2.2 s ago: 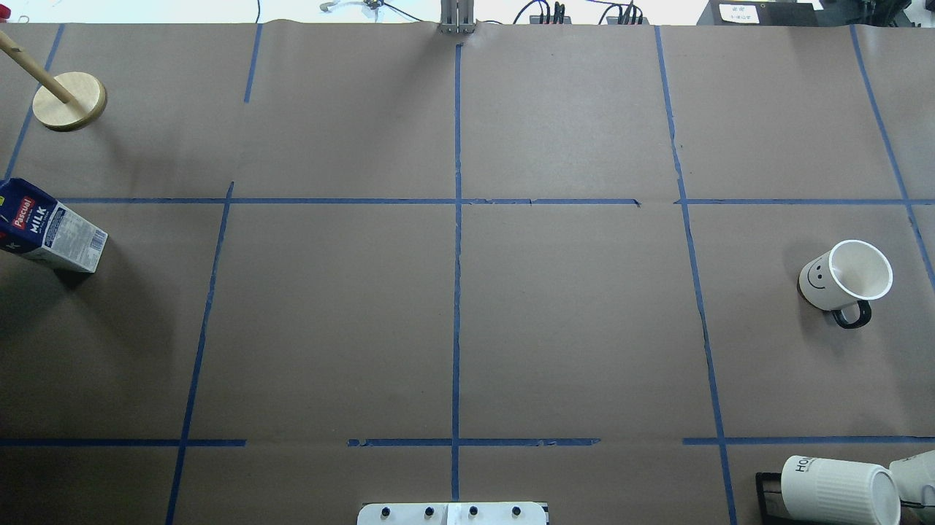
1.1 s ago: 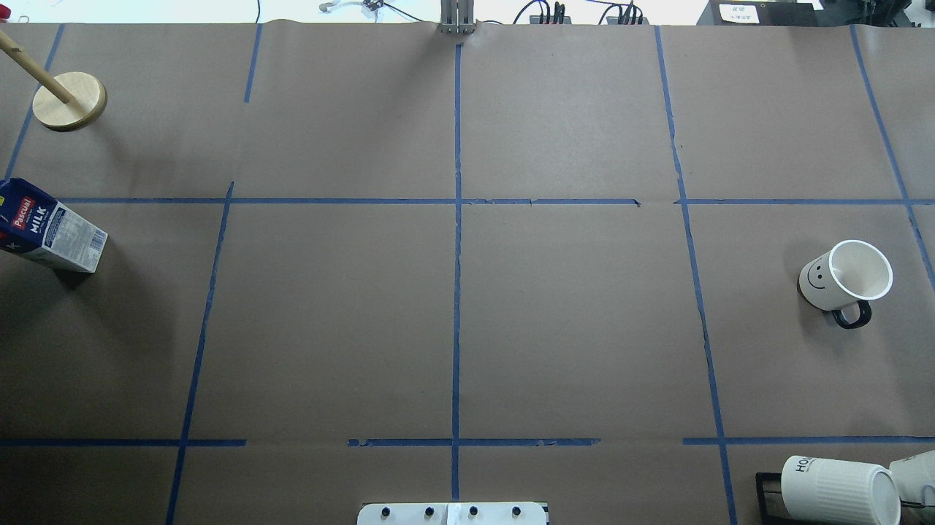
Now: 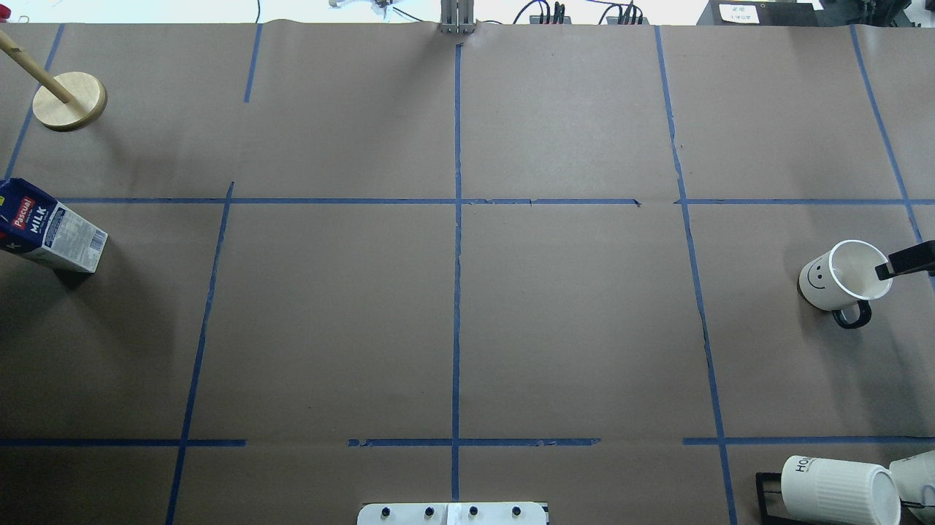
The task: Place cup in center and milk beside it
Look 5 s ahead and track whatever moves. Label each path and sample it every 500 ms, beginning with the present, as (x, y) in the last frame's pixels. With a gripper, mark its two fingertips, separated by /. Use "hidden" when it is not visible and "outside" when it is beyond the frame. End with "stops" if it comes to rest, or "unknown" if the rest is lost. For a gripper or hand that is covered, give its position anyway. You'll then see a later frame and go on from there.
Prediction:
white mug with black handle: (846, 280) (830, 271) (805, 259) (677, 252) (488, 243) (482, 241) stops
robot's right gripper: (877, 274)/(923, 270) (858, 283)/(891, 279) (826, 253)/(829, 253) (631, 256)/(635, 256) (507, 242)/(511, 243) (510, 240)/(513, 241) (508, 239)/(511, 239) (503, 240)/(506, 240) (480, 238)/(505, 240) (537, 178)/(593, 189) (621, 190)/(676, 197)

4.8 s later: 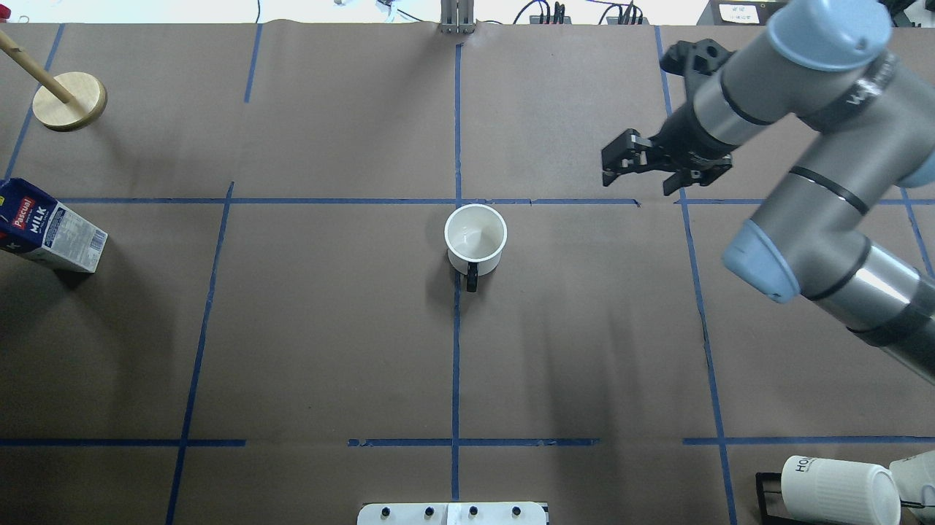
blue and white milk carton: (50, 227) (50, 227) (50, 227) (80, 214) (144, 187) (336, 237) (396, 234) (411, 230) (421, 229) stops
robot's left gripper: outside outside/(0, 219) outside/(25, 232) (14, 219)/(39, 220) (145, 193)/(171, 189) (325, 237)/(351, 233) (382, 229)/(408, 226) (403, 225)/(429, 223) (407, 227)/(432, 224) (383, 220)/(440, 213) (270, 205)/(338, 193)
robot's right gripper: (600, 181)/(655, 189) (620, 198)/(675, 204) (611, 208)/(666, 213) (604, 217)/(659, 222) (608, 221)/(664, 225) (614, 222)/(669, 227) (614, 223)/(669, 227) (611, 228)/(666, 231) (608, 230)/(663, 234) (604, 231)/(659, 234) (630, 229)/(686, 234)

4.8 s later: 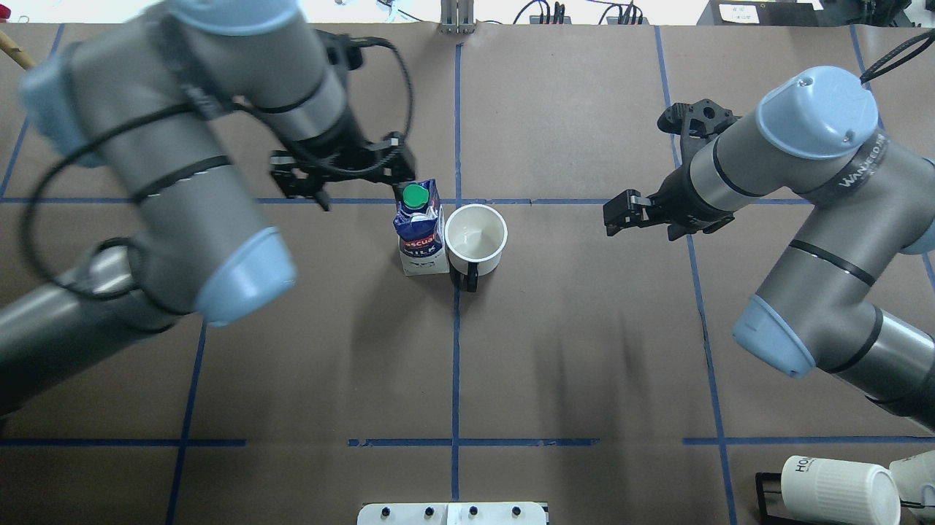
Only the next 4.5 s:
robot's left gripper: (334, 210)/(399, 199) (198, 196)/(266, 186) (13, 176)/(77, 184) outside outside outside outside outside outside outside
robot's right gripper: (610, 230)/(666, 234) (678, 217)/(734, 221) (828, 186)/(884, 183) outside outside outside outside outside outside outside

